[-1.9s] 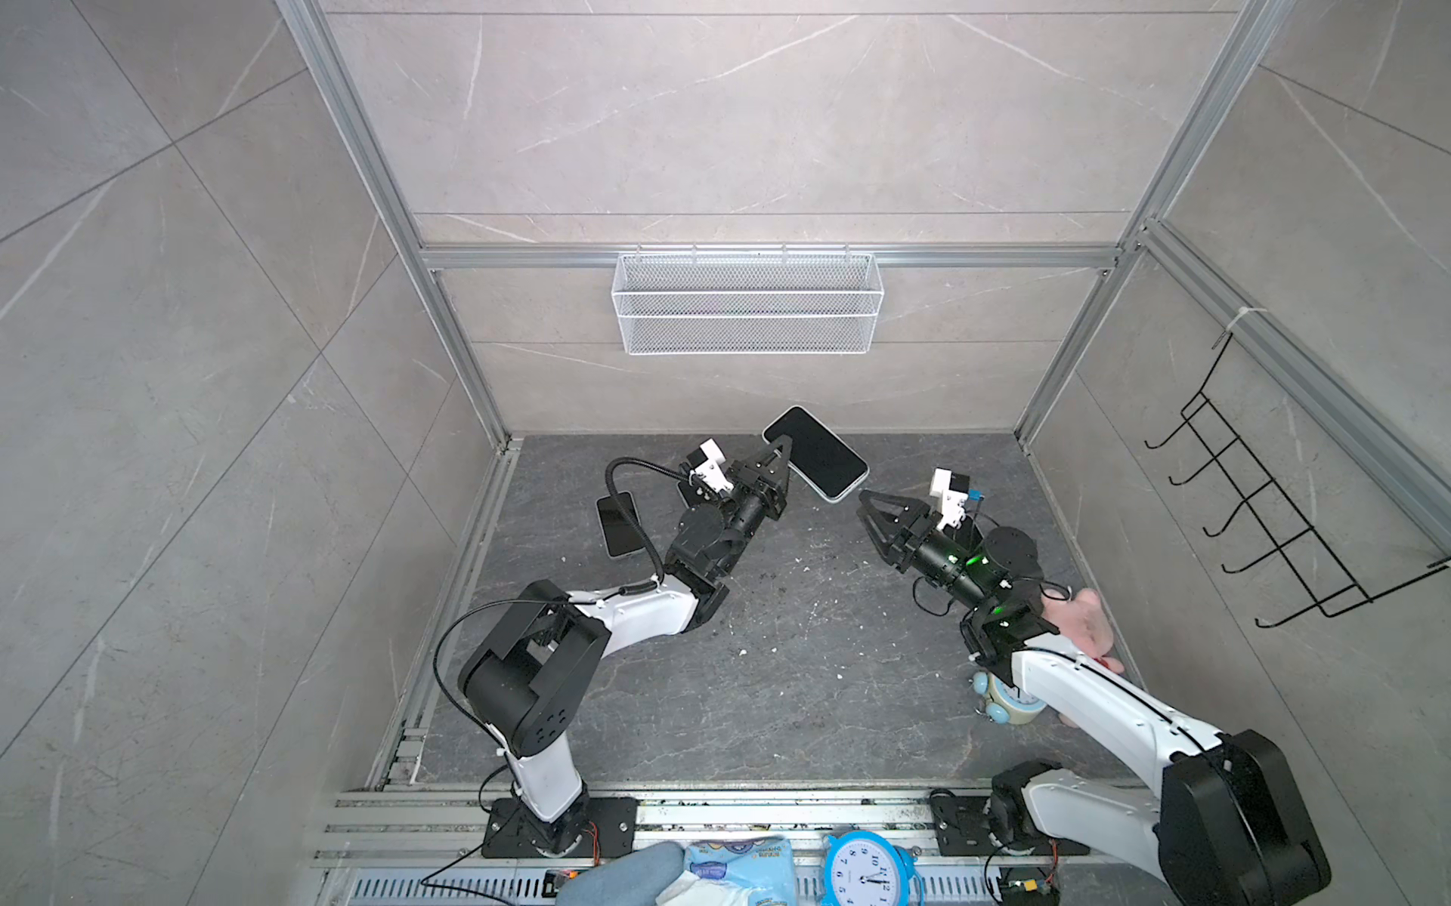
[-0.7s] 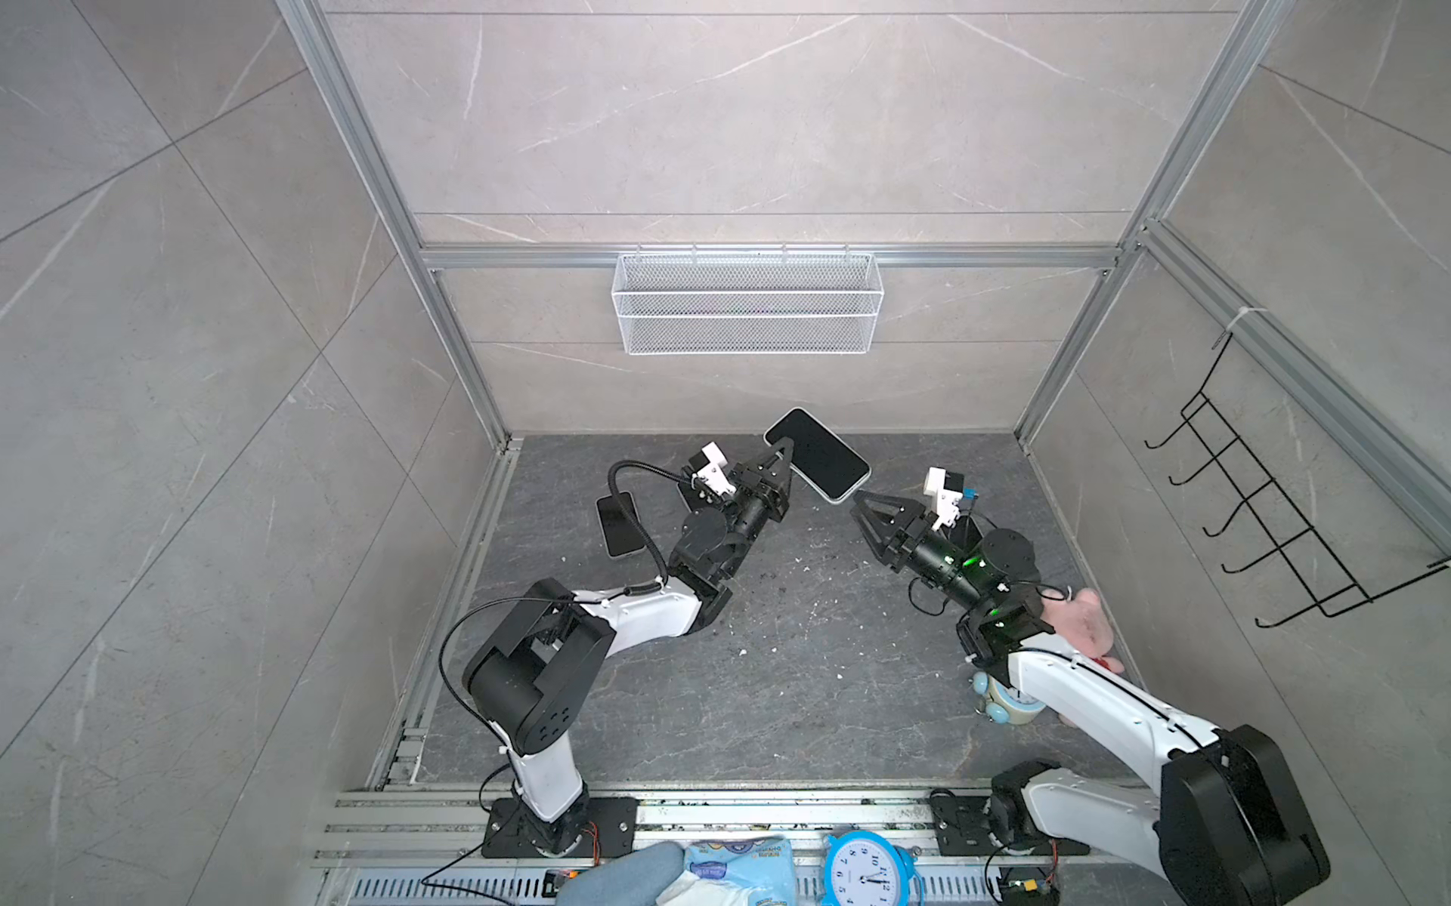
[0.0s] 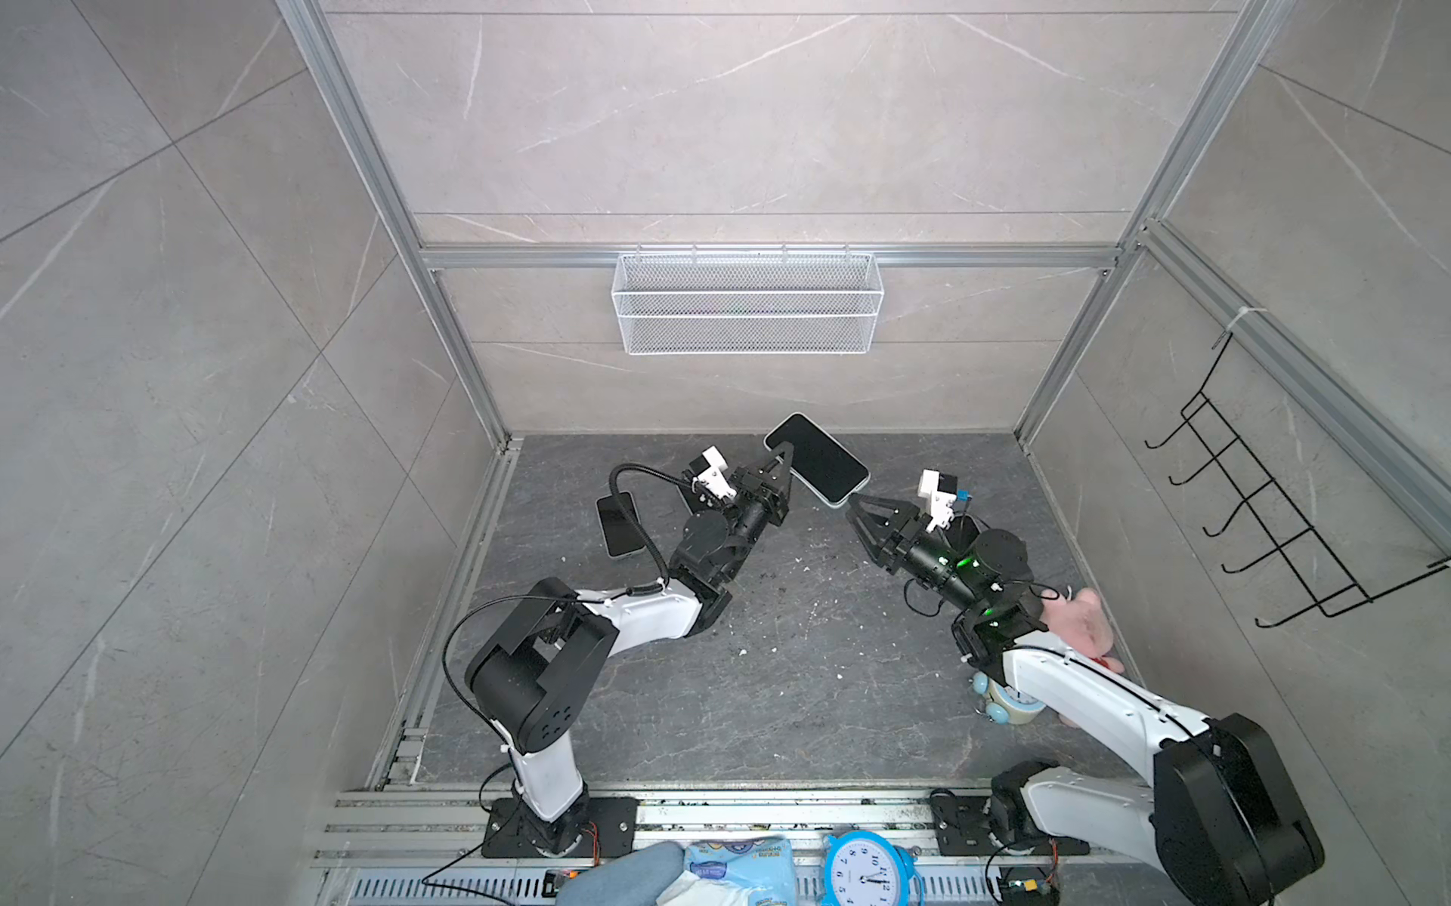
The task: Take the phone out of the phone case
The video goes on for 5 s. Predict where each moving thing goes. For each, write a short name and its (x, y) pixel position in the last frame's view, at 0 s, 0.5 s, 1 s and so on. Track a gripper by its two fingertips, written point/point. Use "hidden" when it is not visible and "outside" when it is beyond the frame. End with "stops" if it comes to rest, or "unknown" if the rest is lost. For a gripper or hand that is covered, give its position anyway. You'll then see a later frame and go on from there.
black smartphone: (816, 460) (816, 460) (828, 508) (840, 557) (850, 599) (850, 613) (850, 627) stops
light blue phone case: (816, 460) (816, 460) (828, 509) (840, 558) (850, 601) (851, 614) (852, 627) stops
robot's left gripper: (793, 448)/(792, 445) (793, 449)/(792, 446) (805, 468)/(804, 465) (782, 535)/(787, 511) (805, 558)/(844, 572) (831, 636)/(864, 672) (833, 627)/(865, 659) (837, 629)/(865, 657) (841, 640)/(868, 669) (847, 638)/(868, 659) (849, 644)/(855, 651)
robot's right gripper: (851, 497)/(848, 511) (848, 496)/(846, 510) (846, 496)/(845, 501) (863, 544)/(863, 546) (865, 613)/(866, 616) (863, 628)/(864, 631) (856, 639)/(857, 641) stops

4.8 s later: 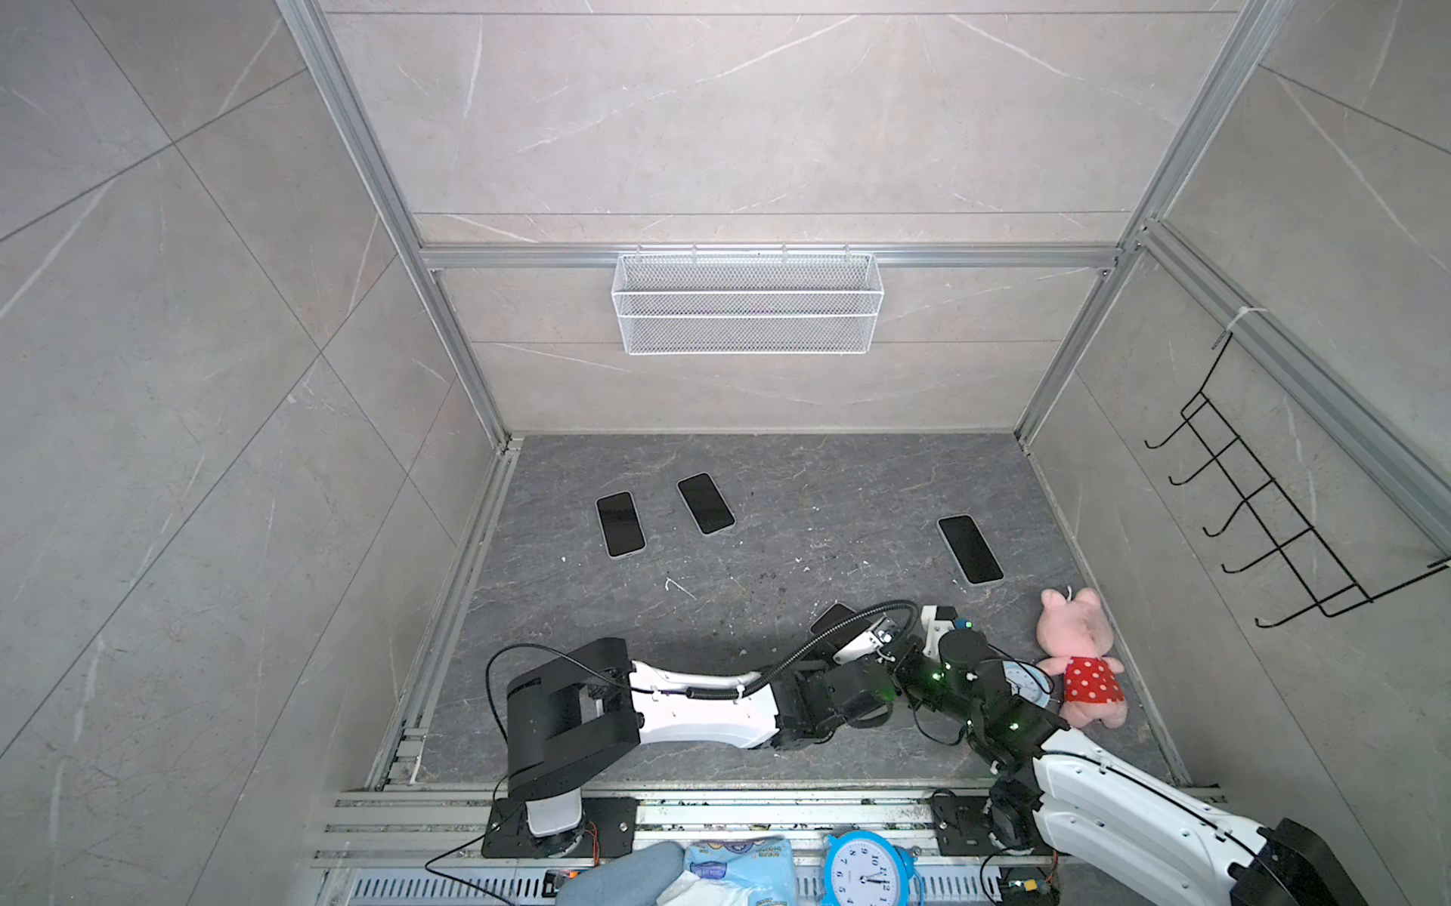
black smartphone: (843, 632) (841, 636) (821, 630) (808, 642) (799, 654) stops
robot's left gripper: (847, 645)/(858, 656) (840, 639)/(845, 644) (816, 628)/(818, 632) (801, 665)/(802, 669) (796, 677)/(795, 691) (786, 659)/(787, 713) (748, 627)/(802, 680) (689, 667)/(751, 690) (709, 661)/(773, 685) (756, 669)/(819, 694) (761, 674)/(820, 698)
robot's right gripper: (861, 645)/(862, 647) (859, 642)/(860, 645) (877, 655)/(879, 657) (888, 652)/(889, 655) (863, 662)/(865, 669) (849, 677)/(868, 717) (884, 659)/(936, 686) (889, 647)/(944, 663) (944, 605)/(999, 640) (952, 559)/(1006, 584) (948, 546)/(1000, 563)

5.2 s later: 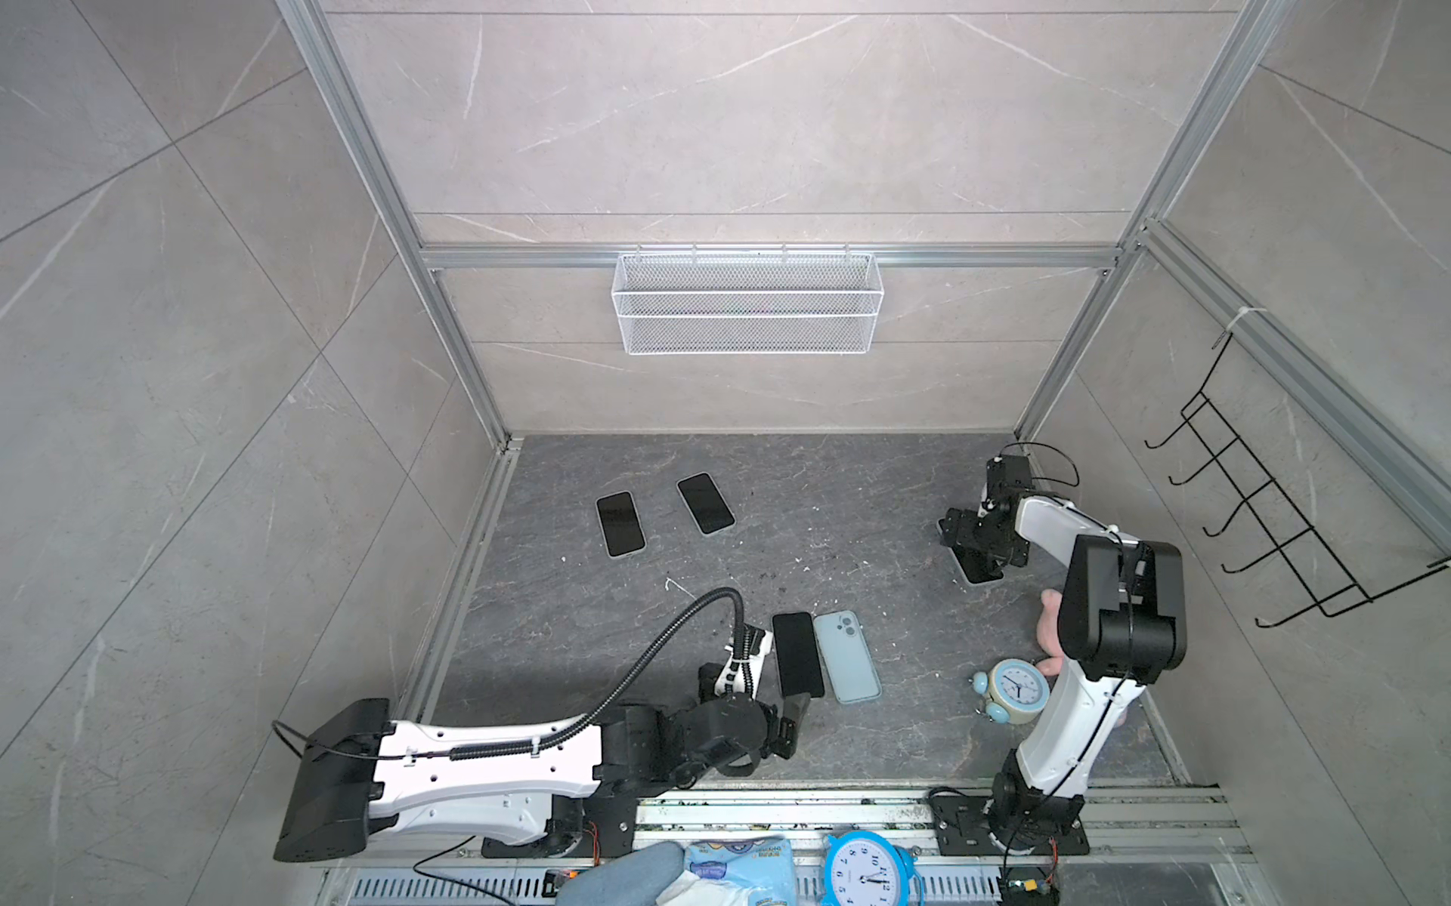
black smartphone in pale case: (970, 548) (970, 548) (966, 548) (961, 548) (961, 548) (942, 560) (910, 573) (869, 586) (828, 598) (825, 600) (780, 602)
robot's left gripper: (748, 672)/(806, 697) (714, 636)/(774, 669) (677, 611)/(743, 636) (675, 612)/(740, 637) (698, 632)/(760, 659) (737, 628)/(788, 630) (786, 600)/(826, 593) (800, 582)/(829, 567) (806, 574)/(823, 561) (812, 573)/(814, 572) (767, 574)/(769, 572)
robot's right gripper: (948, 539)/(1000, 553) (945, 544)/(995, 555) (938, 551)/(988, 562) (938, 562)/(979, 569) (940, 563)/(979, 569) (919, 571)/(957, 581) (890, 580)/(923, 595) (838, 601)/(867, 609) (816, 619)/(843, 621) (813, 627)/(843, 627) (810, 597)/(835, 596)

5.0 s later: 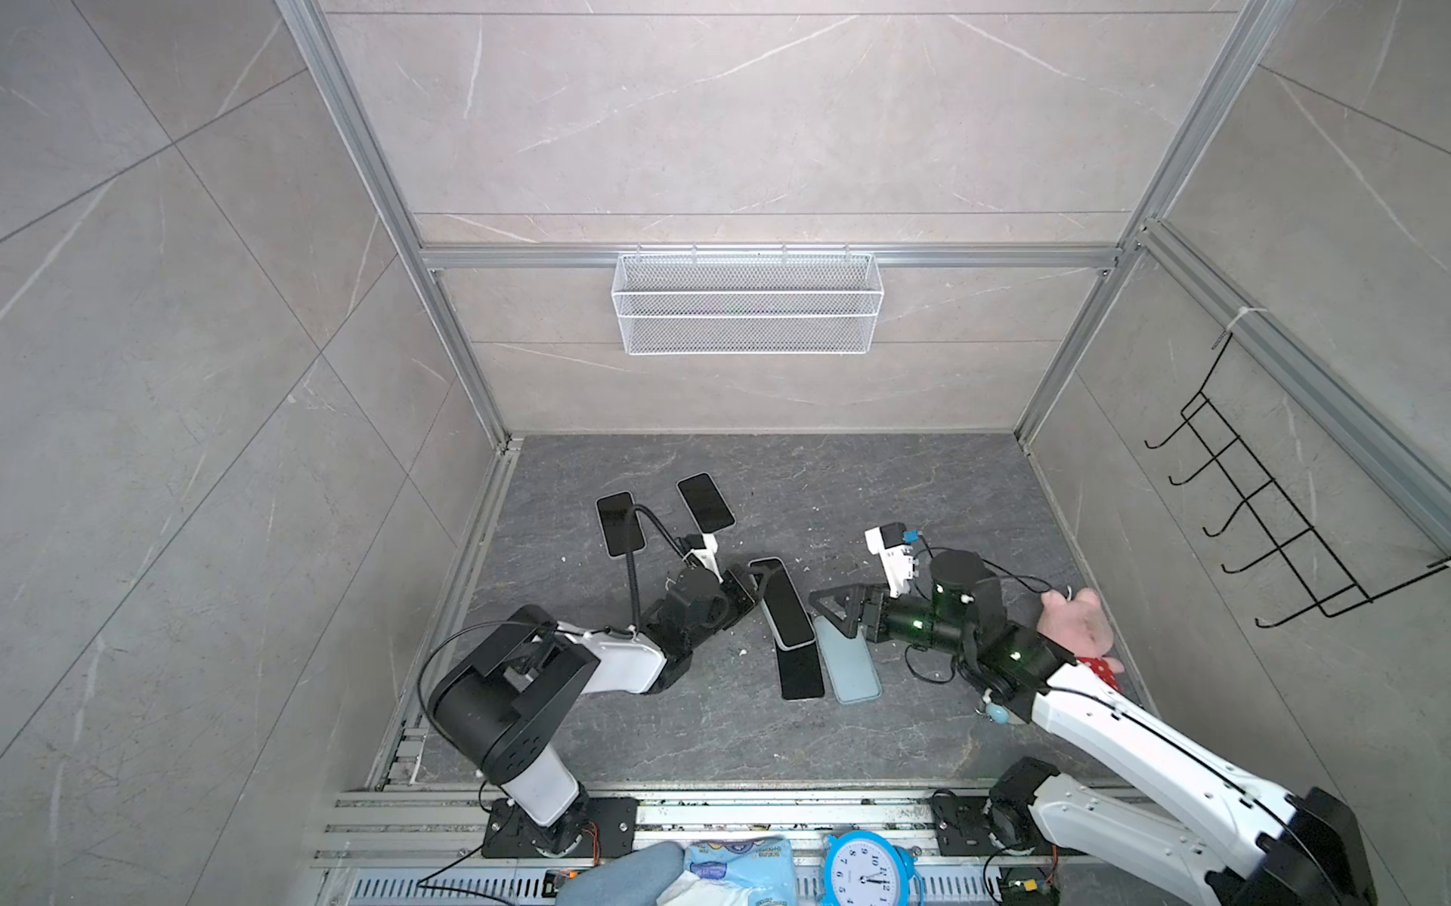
black smartphone in pale case: (780, 602) (773, 571) (775, 560) (770, 561) (766, 562) (766, 562) (770, 562) (784, 571) (774, 567) stops
robot's left gripper: (767, 574)/(769, 572) (741, 527)/(742, 525) (745, 536)/(745, 534) stops
robot's right gripper: (810, 597)/(835, 596) (821, 608)/(832, 609) (780, 616)/(787, 616) (787, 607)/(788, 607) (784, 606)/(784, 606) (784, 609)/(785, 608) (783, 608)/(786, 604) (800, 604)/(804, 600) (861, 633)/(876, 606) (790, 651)/(803, 631) (783, 633)/(792, 617)

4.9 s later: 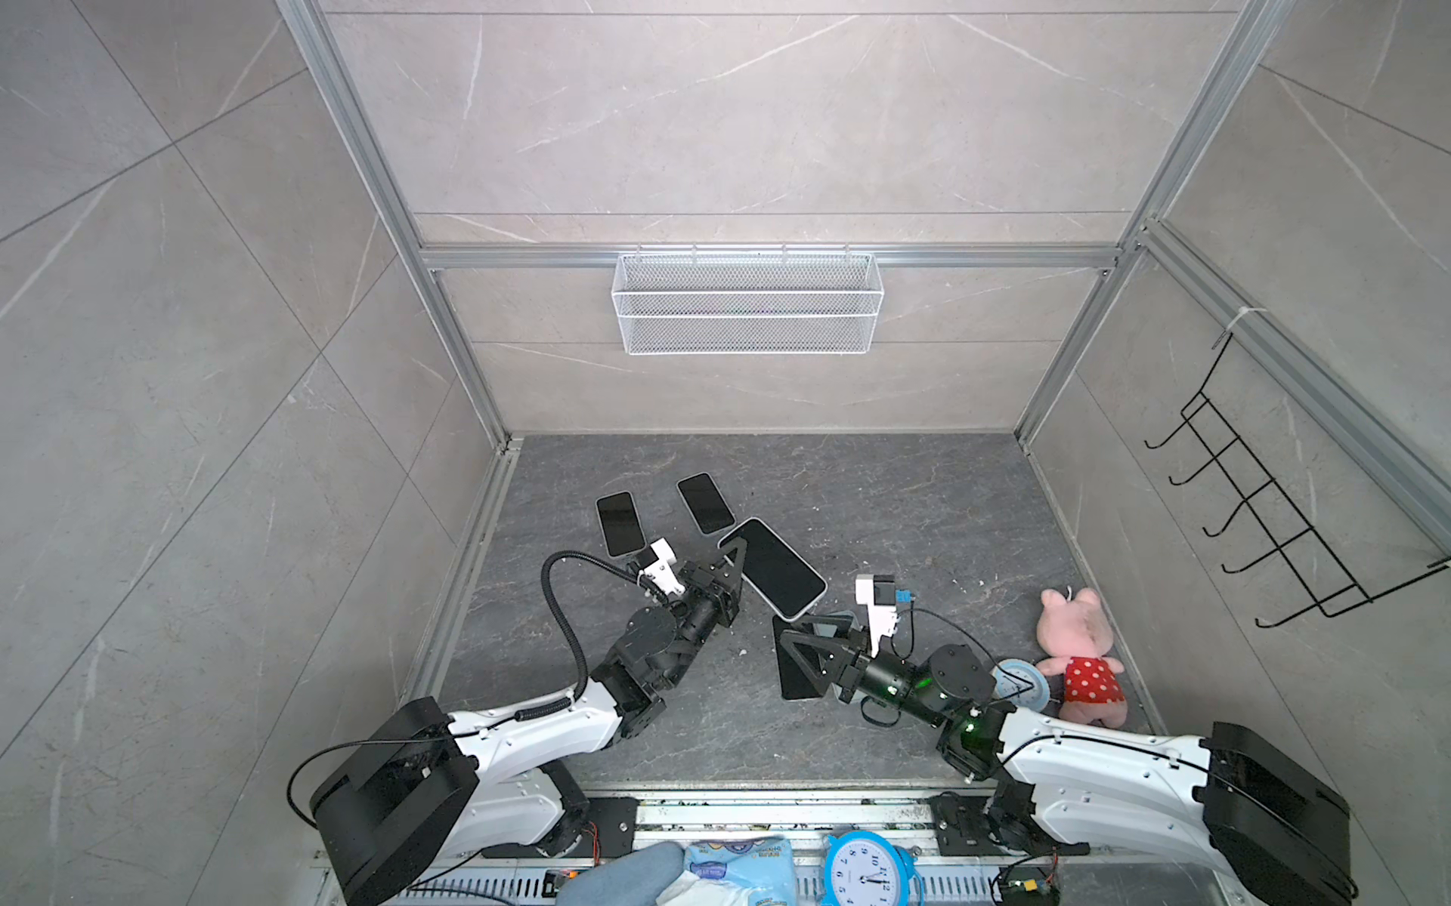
black smartphone in pale case: (773, 569) (769, 569) (764, 567) (761, 568) (759, 567) (768, 559) (774, 545) (768, 544) (786, 545) stops
robot's right gripper: (782, 636)/(791, 619) (785, 620)/(794, 609) (781, 616)/(784, 609) (774, 612)/(780, 606) (776, 608)/(784, 602) (808, 612)/(824, 610) (833, 606)/(865, 600) (875, 569)/(890, 566) (853, 558)/(858, 570) (842, 551)/(840, 559) (839, 547)/(837, 552)

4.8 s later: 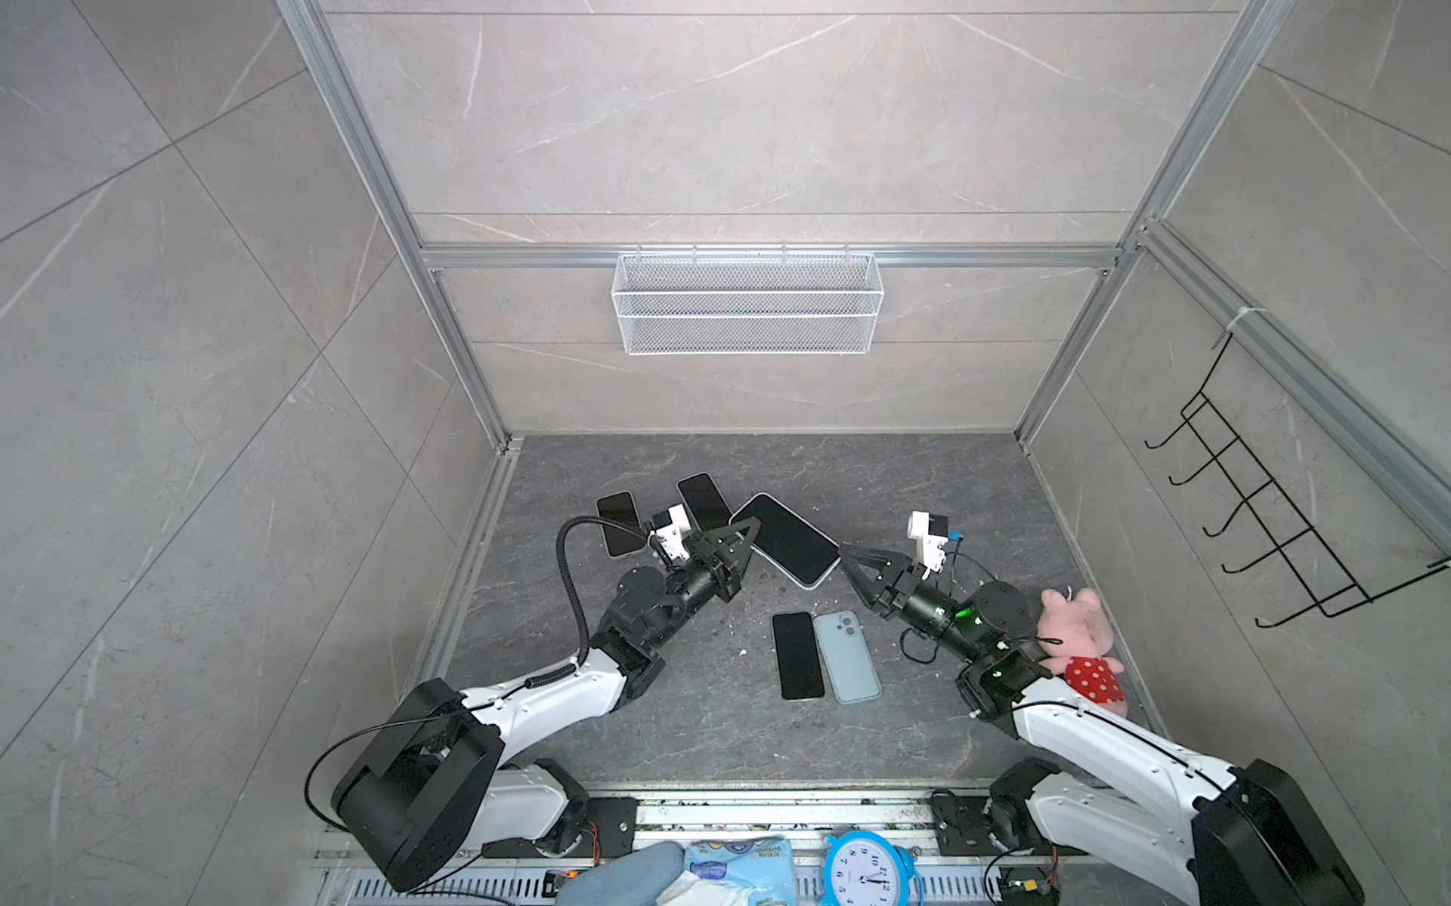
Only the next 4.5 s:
black smartphone in pale case: (787, 541) (786, 541) (784, 541) (789, 537) (791, 530) (787, 532) (800, 508) (801, 521) stops
robot's left gripper: (759, 525)/(758, 522) (759, 525)/(759, 523) (757, 526)/(756, 523) (760, 523)/(760, 520) (765, 516)/(765, 514) (762, 520)/(762, 518) (767, 490)/(766, 488) (771, 507)/(770, 505) stops
robot's right gripper: (840, 548)/(837, 555) (840, 550)/(838, 554) (838, 551)/(837, 554) (845, 543)/(842, 545) (848, 536)/(845, 539) (842, 541)/(839, 544) (852, 544)/(842, 558) (889, 530)/(869, 541) (870, 531)/(856, 538) (858, 528)/(850, 535)

